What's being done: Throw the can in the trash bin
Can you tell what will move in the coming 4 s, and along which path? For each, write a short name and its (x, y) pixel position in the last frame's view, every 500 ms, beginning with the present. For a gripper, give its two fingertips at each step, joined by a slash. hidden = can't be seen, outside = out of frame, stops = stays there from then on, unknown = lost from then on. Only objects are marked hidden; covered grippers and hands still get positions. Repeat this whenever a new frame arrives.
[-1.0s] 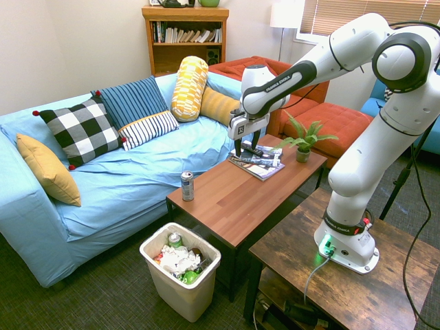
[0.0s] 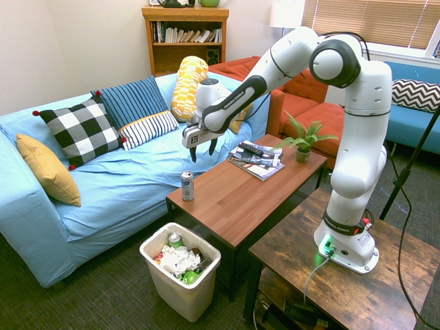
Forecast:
silver drink can: (188, 186) (188, 186) (188, 186) (189, 186) (189, 185) (180, 199) (165, 221) (176, 233) (179, 236)
robot gripper: (195, 162)/(210, 155) (182, 172)/(199, 164) (183, 183)/(198, 175) (184, 184)/(197, 177) (185, 186)/(196, 179) (176, 201)/(186, 195) (161, 226)/(170, 219) (172, 237)/(181, 229) (174, 239)/(183, 232)

